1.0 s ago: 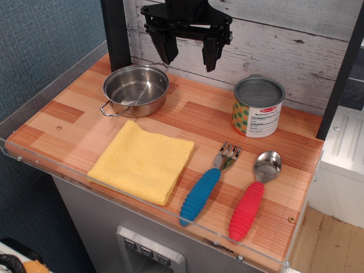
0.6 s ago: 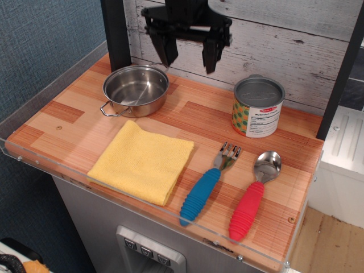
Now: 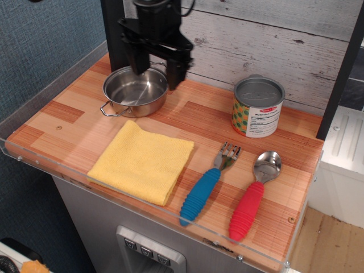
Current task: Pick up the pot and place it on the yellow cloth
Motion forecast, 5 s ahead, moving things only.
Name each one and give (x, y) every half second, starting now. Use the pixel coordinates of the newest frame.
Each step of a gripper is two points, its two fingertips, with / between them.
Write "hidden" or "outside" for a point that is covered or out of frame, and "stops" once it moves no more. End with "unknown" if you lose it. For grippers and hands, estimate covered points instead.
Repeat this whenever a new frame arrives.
silver pot: (136, 91) (136, 91) (136, 91) (136, 91) (135, 91) (128, 87) (118, 78) (113, 83) (114, 101) (126, 121) (136, 143)
black gripper: (140, 75)/(173, 89) (133, 86)/(162, 102) (130, 95)/(156, 112) (139, 97)/(162, 112) (148, 101)/(160, 110) (141, 97)/(149, 102) (134, 89)/(140, 94) (132, 94)/(140, 100) (135, 114)/(144, 120) (148, 137)/(158, 142) (159, 159)/(170, 164)

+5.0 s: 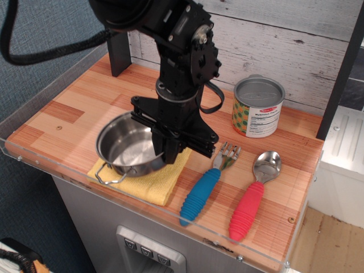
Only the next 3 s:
silver pot: (136, 143) (138, 151) stops
black gripper: (159, 159)/(170, 164) (159, 166)/(172, 172) (156, 168)/(173, 176) (143, 146)/(180, 160) (134, 118)/(173, 135) (120, 88)/(158, 101) (111, 64)/(150, 75)

